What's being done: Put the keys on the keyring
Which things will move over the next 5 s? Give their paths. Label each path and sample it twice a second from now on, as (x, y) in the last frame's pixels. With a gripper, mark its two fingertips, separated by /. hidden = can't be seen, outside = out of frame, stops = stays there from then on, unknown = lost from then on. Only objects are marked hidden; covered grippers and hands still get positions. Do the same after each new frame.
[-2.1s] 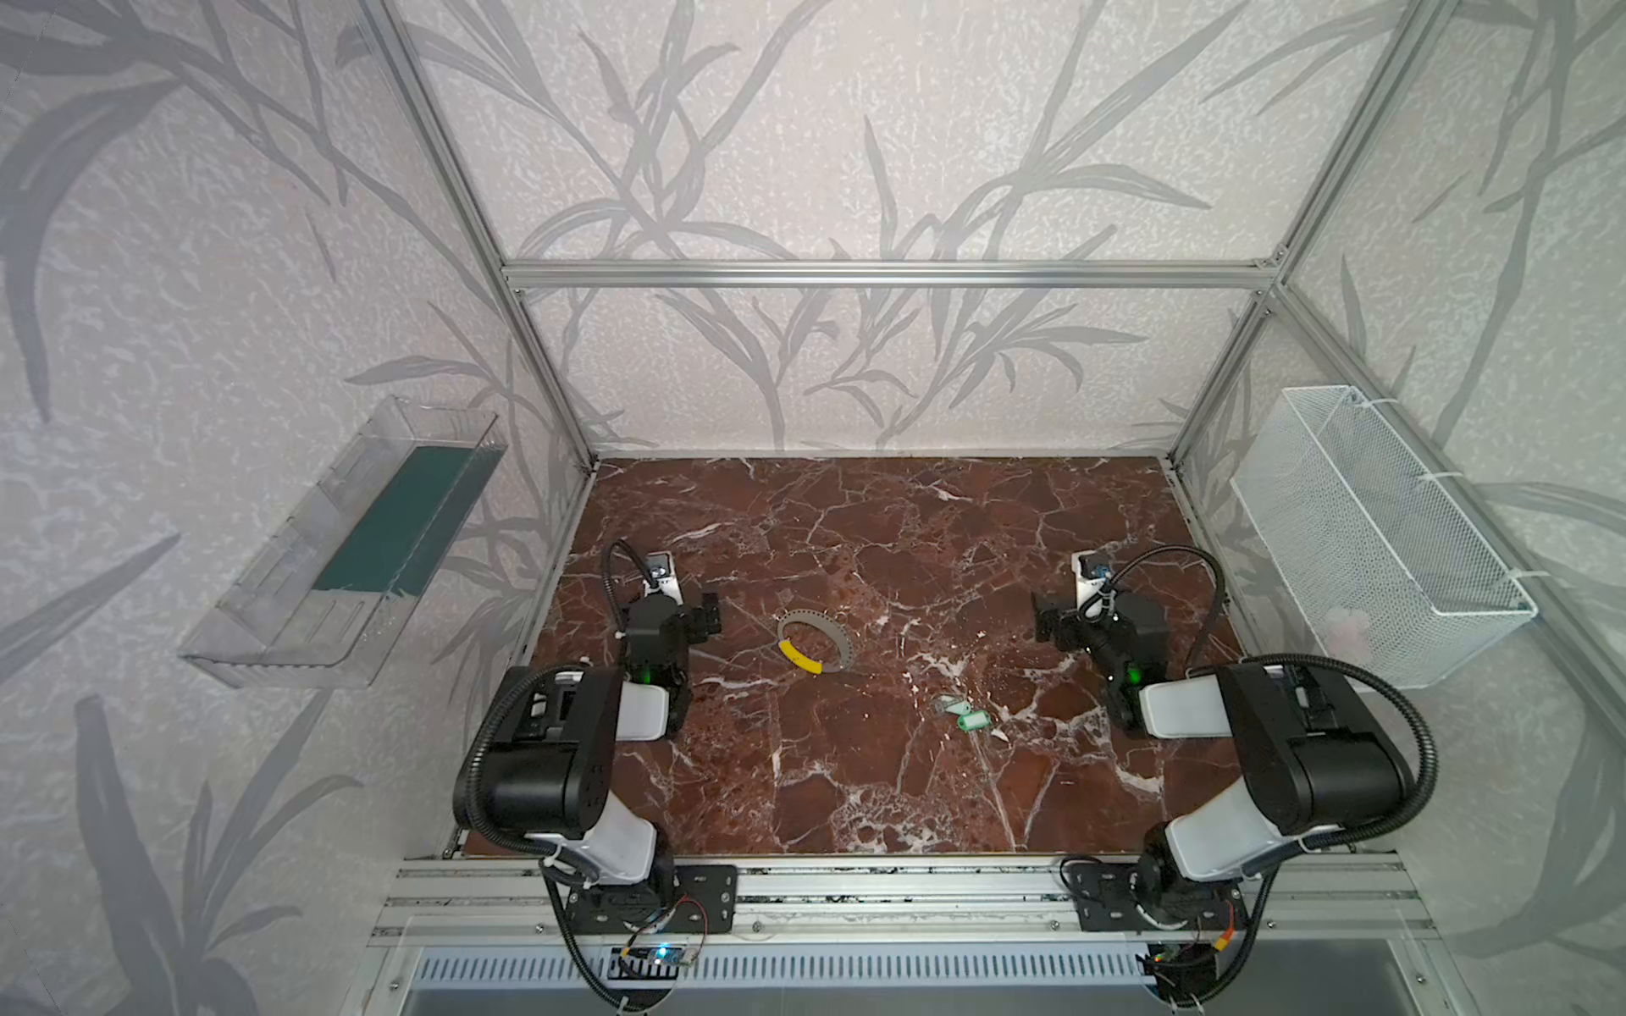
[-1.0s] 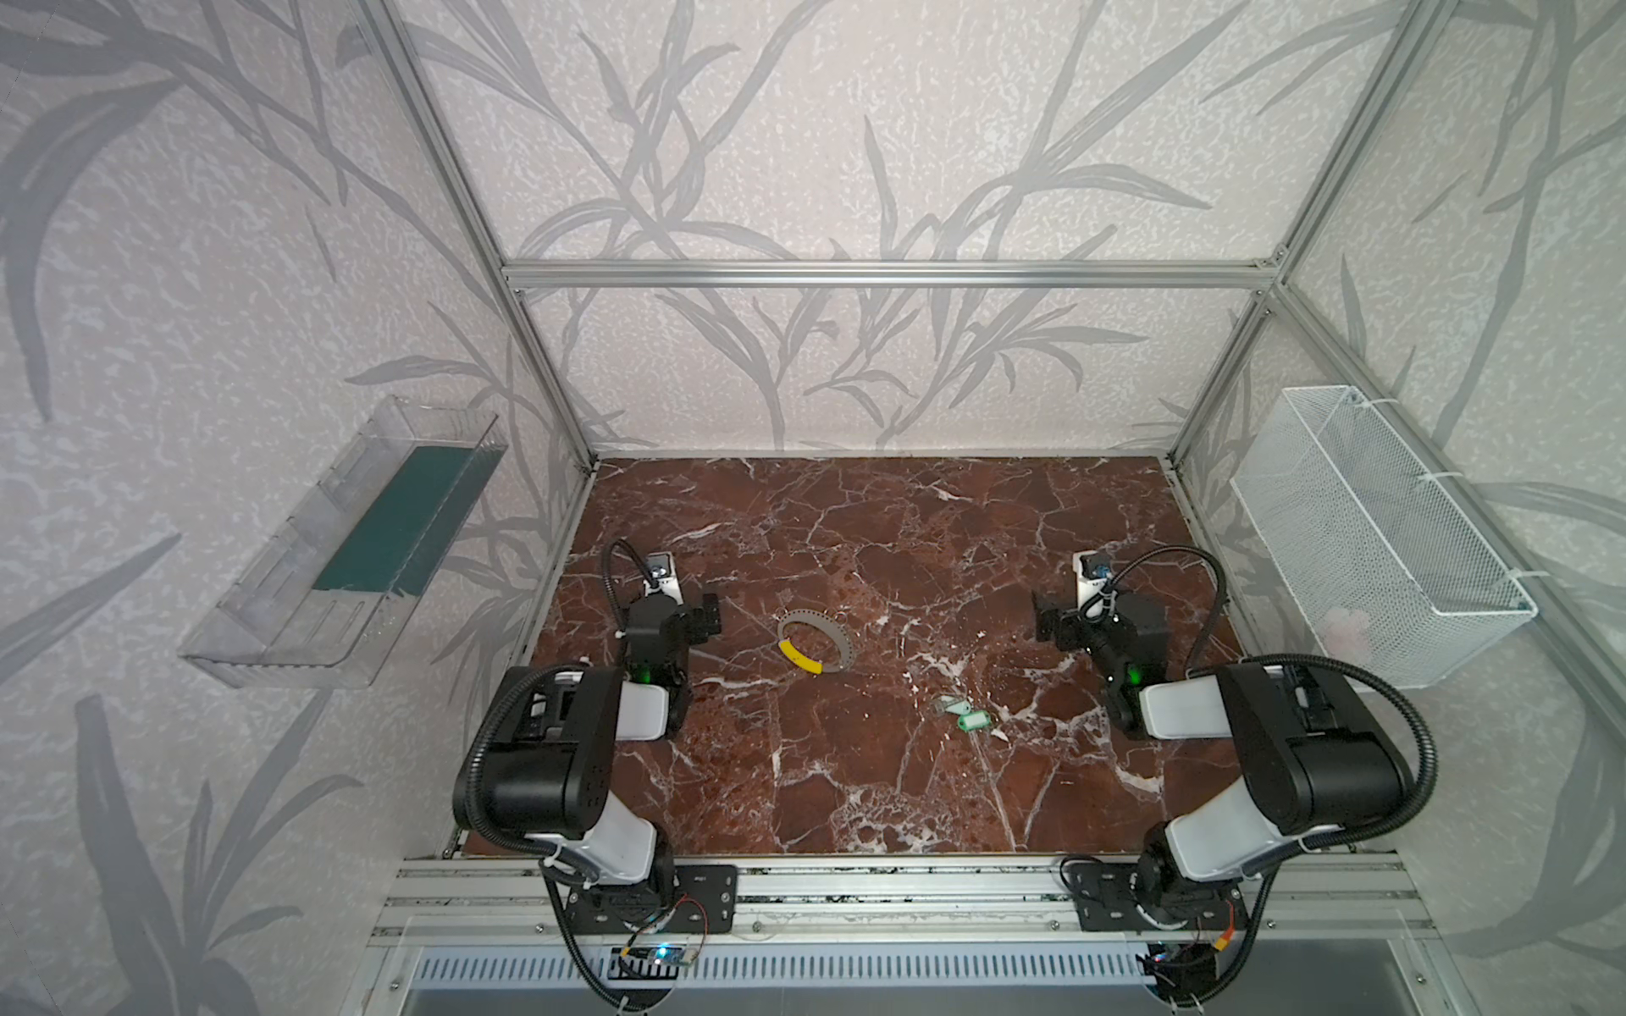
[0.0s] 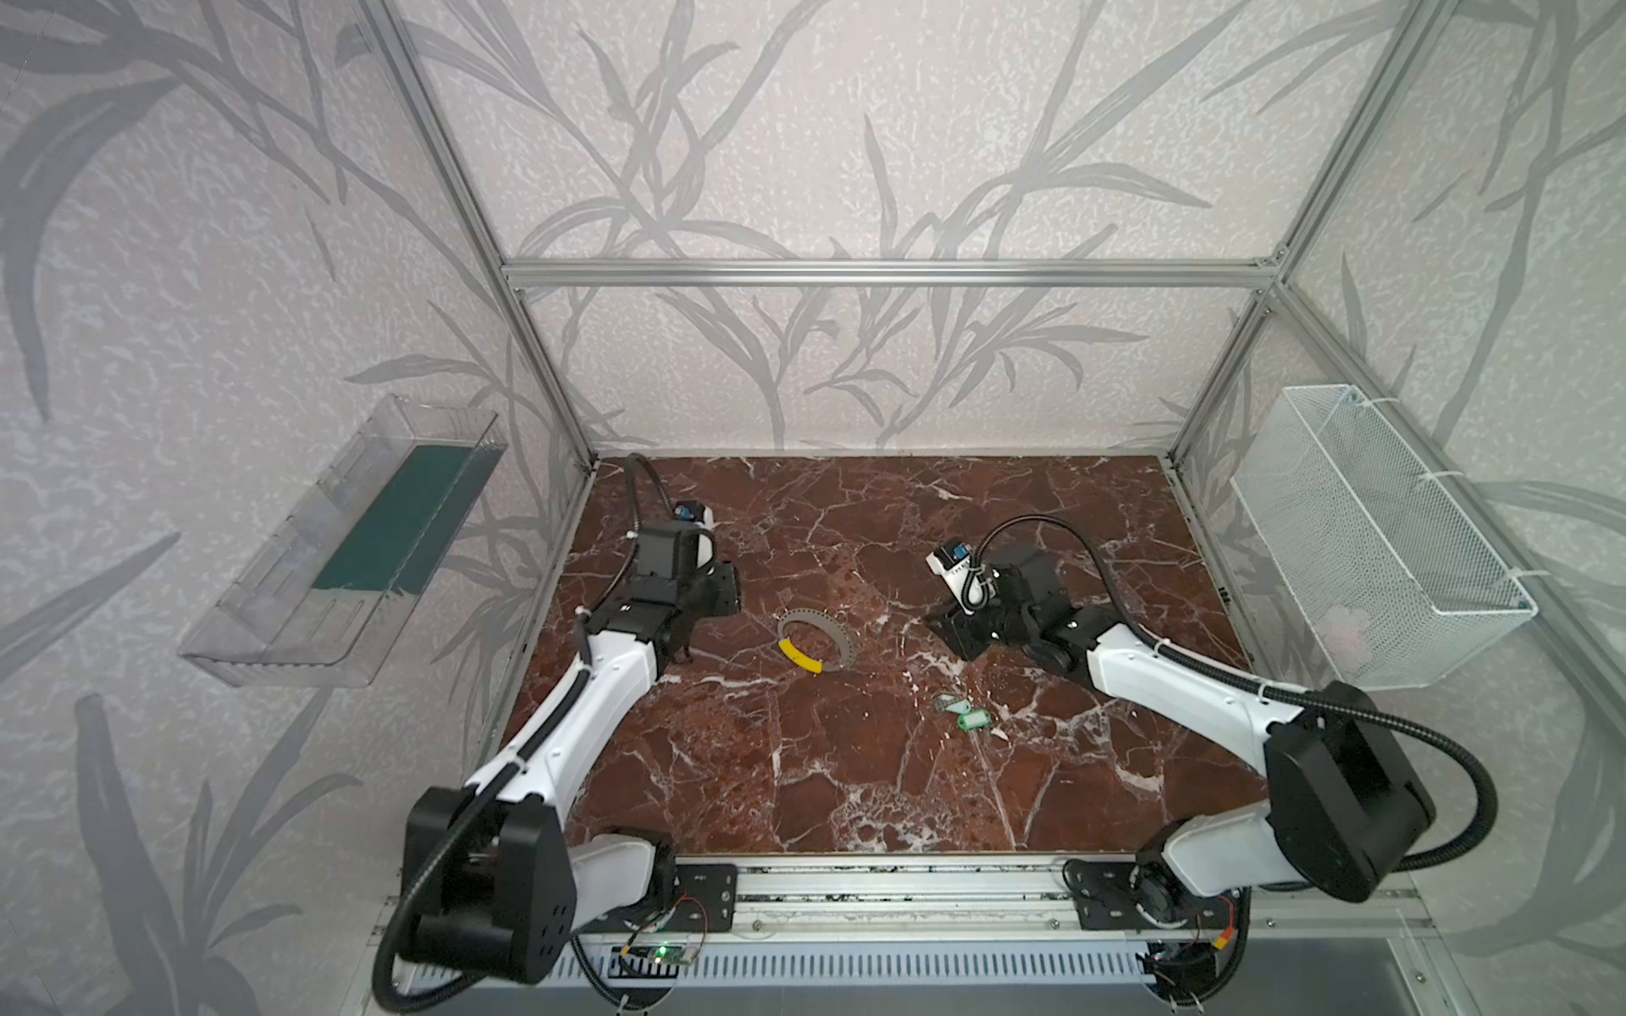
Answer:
large metal keyring with yellow sleeve: (816, 640) (816, 640) (816, 640) (816, 640) (815, 641) (815, 643) (836, 645) (875, 644) (915, 643) (922, 638) (929, 633)
left gripper: (734, 571)/(737, 605) (770, 573)/(771, 602) (783, 588)/(775, 613) (785, 596)/(775, 618) (785, 606)/(775, 622) (788, 614)/(780, 622) (817, 611)/(809, 618) (873, 604)/(867, 611) (915, 602)/(912, 610) (930, 615)/(927, 622) (935, 619)/(932, 627)
right gripper: (927, 617)/(953, 653) (940, 658)/(965, 691) (950, 671)/(973, 704) (947, 675)/(970, 707) (945, 681)/(966, 709) (946, 680)/(967, 708) (958, 670)/(978, 704) (976, 651)/(991, 684) (966, 640)/(973, 653) (950, 635)/(958, 645) (950, 630)/(955, 640)

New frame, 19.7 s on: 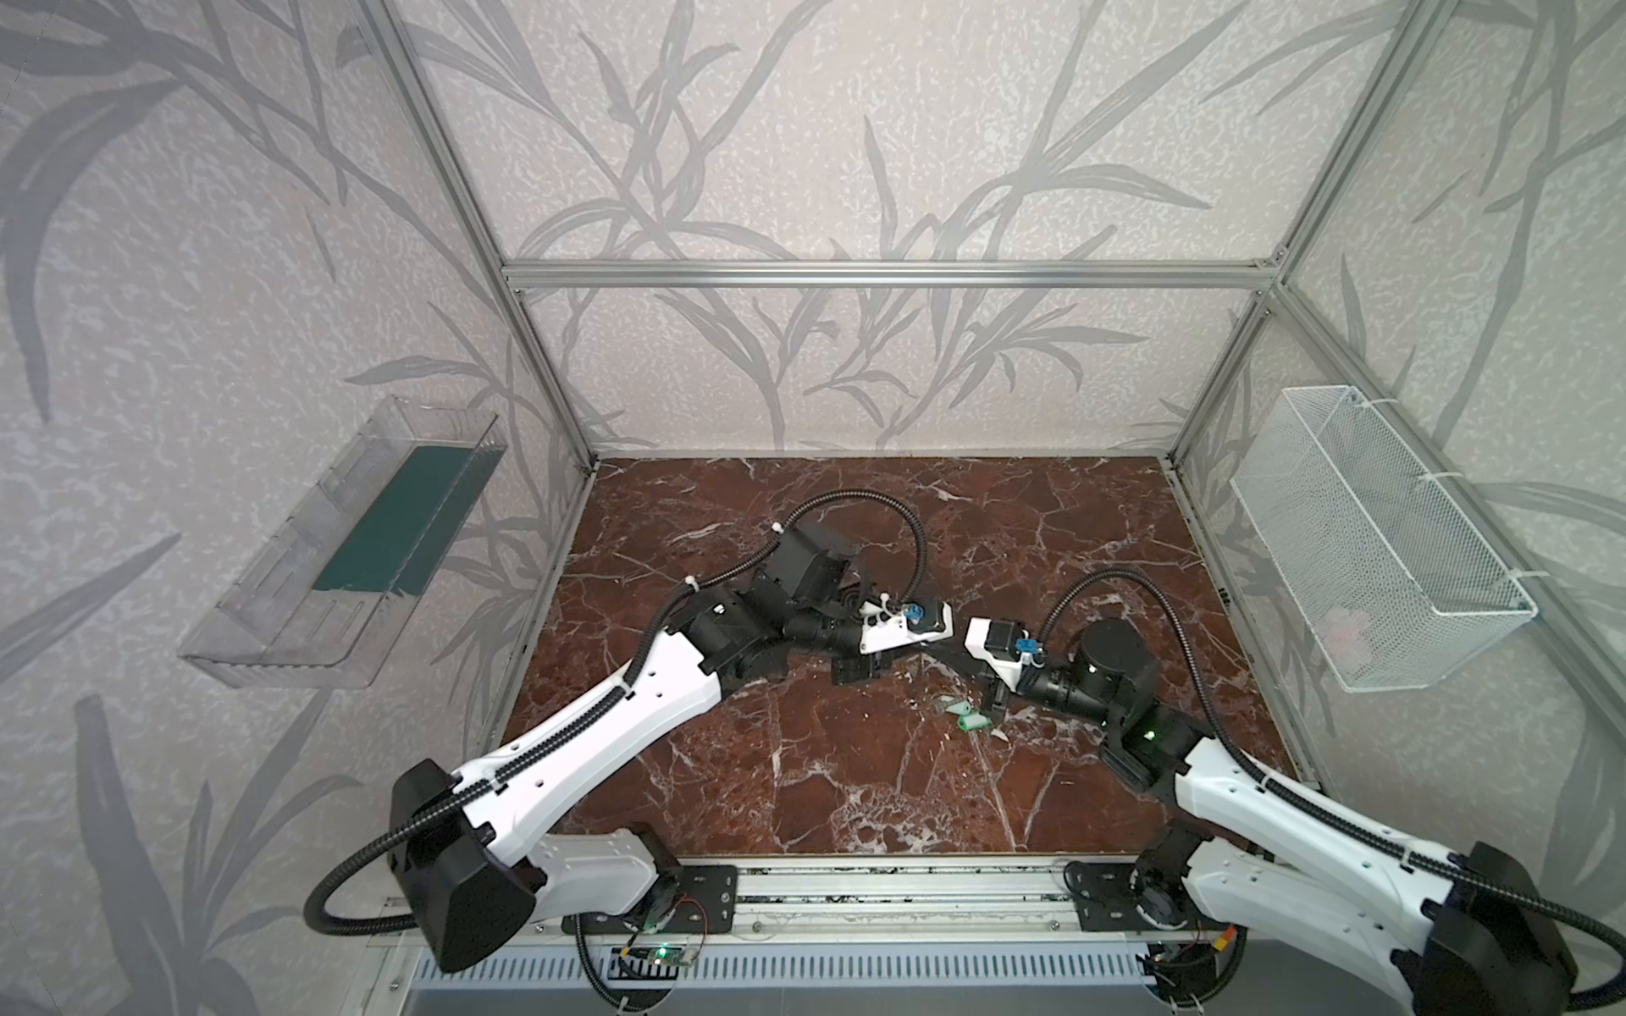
large metal keyring with yellow sleeve: (920, 640) (918, 640) (915, 643) (913, 639) (893, 634) (859, 636) stops
left gripper: (925, 632)/(922, 640) (914, 632)/(912, 640) (915, 632)/(912, 640) (916, 631)/(914, 638) (902, 620)/(899, 627) (869, 611)/(866, 618) (849, 625)/(846, 632) (854, 625)/(851, 632) stops
right gripper: (927, 645)/(930, 653) (927, 641)/(930, 649) (925, 640)/(927, 648) (925, 637)/(927, 645) (946, 632)/(944, 644) (973, 650)/(973, 675) (968, 696)/(981, 726) (991, 716)/(993, 747) stops

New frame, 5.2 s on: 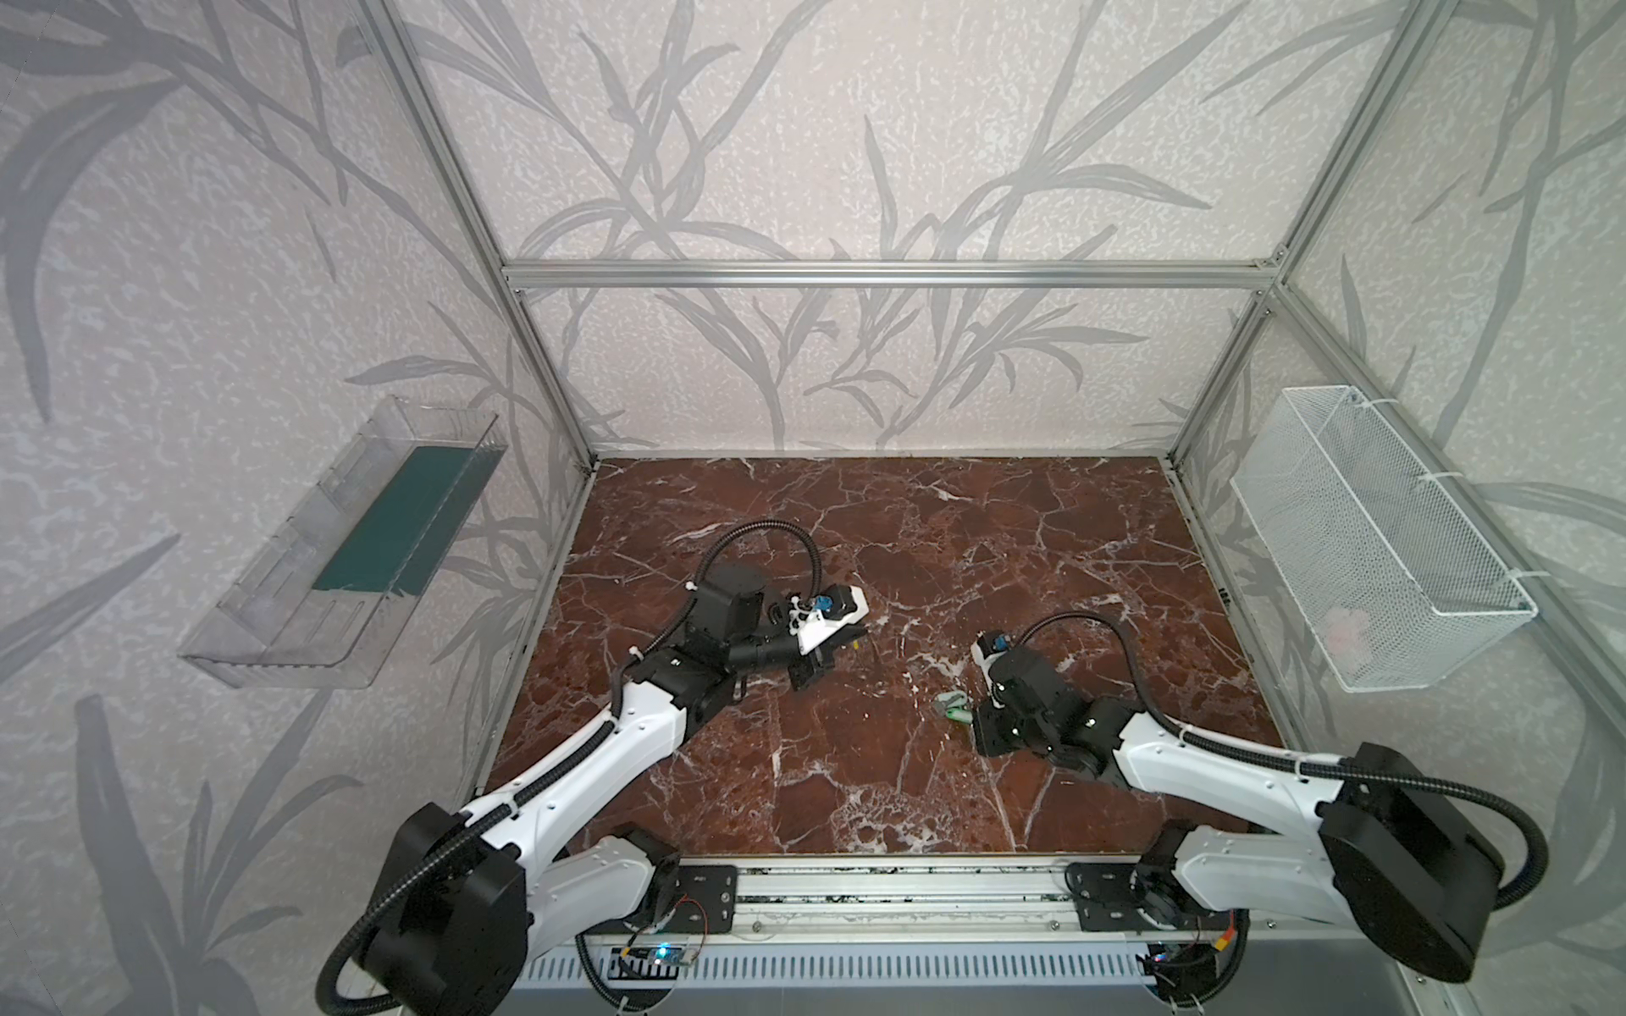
right gripper: (973, 719)/(978, 747) (955, 711)/(966, 744) (958, 714)/(973, 749) (958, 716)/(978, 754) (960, 719)/(981, 757) (968, 711)/(983, 747) (969, 712)/(984, 749) (969, 712)/(983, 749) (964, 709)/(977, 741) (958, 703)/(970, 725) (950, 693)/(960, 706)

